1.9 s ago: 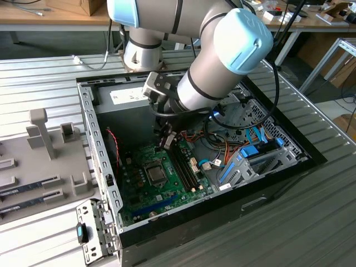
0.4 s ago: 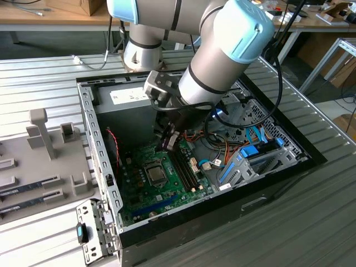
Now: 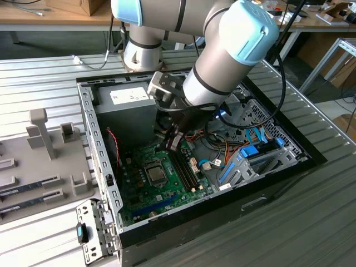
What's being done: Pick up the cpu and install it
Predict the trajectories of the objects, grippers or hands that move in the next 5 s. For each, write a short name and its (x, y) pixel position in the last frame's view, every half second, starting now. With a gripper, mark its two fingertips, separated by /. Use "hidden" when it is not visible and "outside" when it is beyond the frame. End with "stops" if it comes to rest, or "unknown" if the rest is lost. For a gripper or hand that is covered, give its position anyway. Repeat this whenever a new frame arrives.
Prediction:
gripper: (162, 147)/(162, 148) (163, 148)/(163, 149) (164, 150)/(164, 150) (165, 152)/(164, 152) (166, 156)/(166, 157) (167, 161)/(167, 161) (167, 163)/(167, 164) (167, 166)/(167, 166) (167, 167)/(167, 167) (167, 168)/(167, 169) (168, 172)/(168, 172)

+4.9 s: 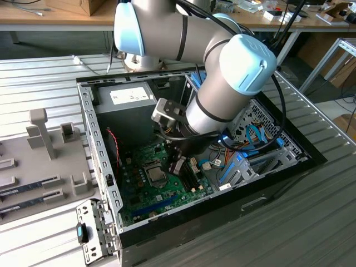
gripper: (168, 170)/(168, 170) (169, 173)/(169, 173) (168, 174)/(168, 174) (168, 175)/(168, 175) (168, 176)/(168, 176) (169, 176)/(169, 176) (171, 175)/(171, 175) (170, 174)/(170, 174) (170, 175)/(170, 175) (172, 175)/(172, 175) (173, 176)/(173, 176)

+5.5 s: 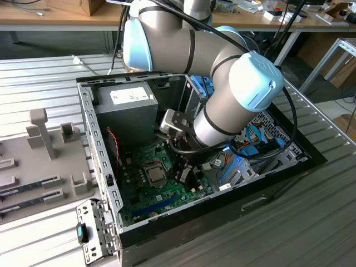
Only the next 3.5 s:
gripper: (172, 177)/(172, 177) (171, 177)/(171, 177) (172, 175)/(172, 176) (172, 175)/(172, 175) (173, 173)/(173, 173) (176, 170)/(176, 170) (174, 164)/(174, 165) (173, 159)/(173, 160)

